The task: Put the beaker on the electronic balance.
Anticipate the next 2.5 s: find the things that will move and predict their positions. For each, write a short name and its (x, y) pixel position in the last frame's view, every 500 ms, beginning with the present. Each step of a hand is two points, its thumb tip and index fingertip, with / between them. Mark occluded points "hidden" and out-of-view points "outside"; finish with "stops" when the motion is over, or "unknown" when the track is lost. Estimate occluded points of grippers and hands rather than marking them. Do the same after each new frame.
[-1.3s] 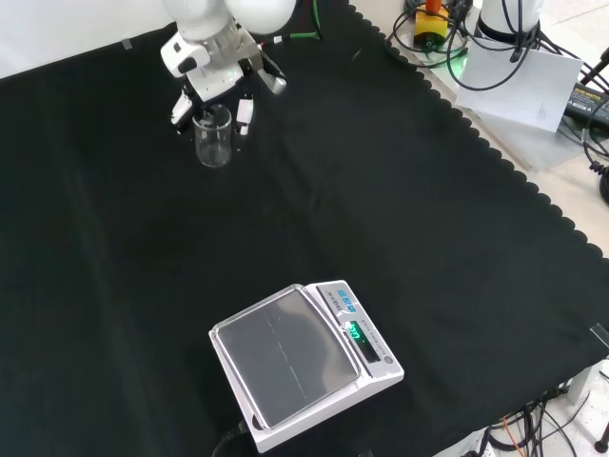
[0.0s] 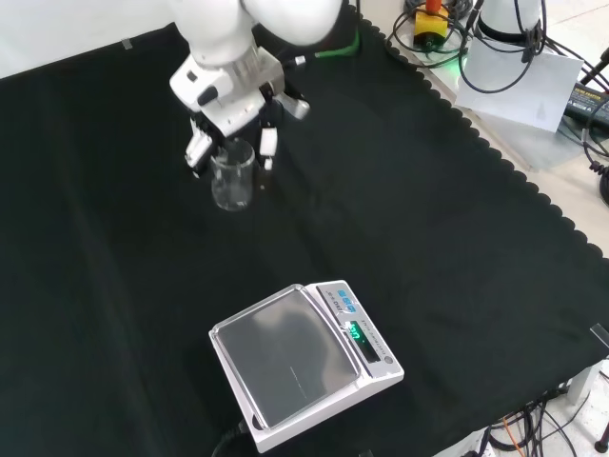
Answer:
clear glass beaker: (232, 175) (271, 245) (293, 295) (293, 318) (293, 323) (293, 328)
five-fingered robot hand: (263, 183)/(204, 176) (303, 248)/(245, 253) (323, 291)/(268, 307) (322, 315)/(268, 332) (322, 320)/(268, 339) (323, 325)/(267, 345)

